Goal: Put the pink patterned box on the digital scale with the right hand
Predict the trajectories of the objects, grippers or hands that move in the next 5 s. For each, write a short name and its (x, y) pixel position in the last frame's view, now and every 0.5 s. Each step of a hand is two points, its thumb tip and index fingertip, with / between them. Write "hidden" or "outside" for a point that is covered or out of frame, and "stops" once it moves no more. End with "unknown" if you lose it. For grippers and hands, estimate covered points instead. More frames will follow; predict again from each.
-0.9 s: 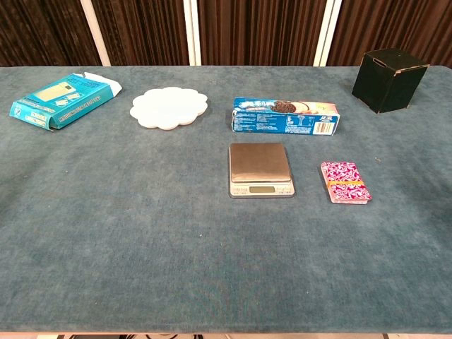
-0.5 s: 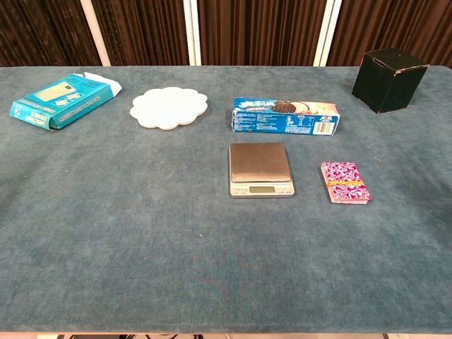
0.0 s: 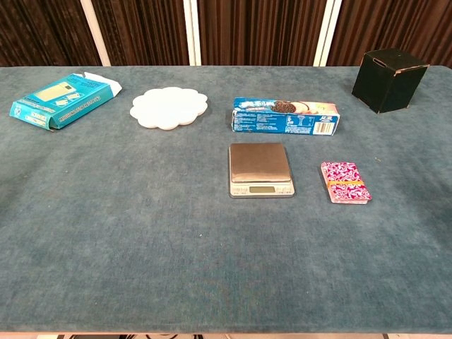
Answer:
pink patterned box: (345, 183) (345, 183) (345, 183) (345, 183) (344, 182) (338, 176) (295, 140) (259, 151) (261, 155) (263, 157) (263, 157)
right robot hand: outside (451, 161)/(420, 100) (372, 186)/(333, 128) (363, 201)/(326, 146) (357, 205)/(324, 150) (351, 197)/(318, 140) (309, 161)/(276, 103) (271, 170)/(243, 117) (272, 173)/(246, 121) (272, 174)/(249, 124) (292, 167)/(261, 109)

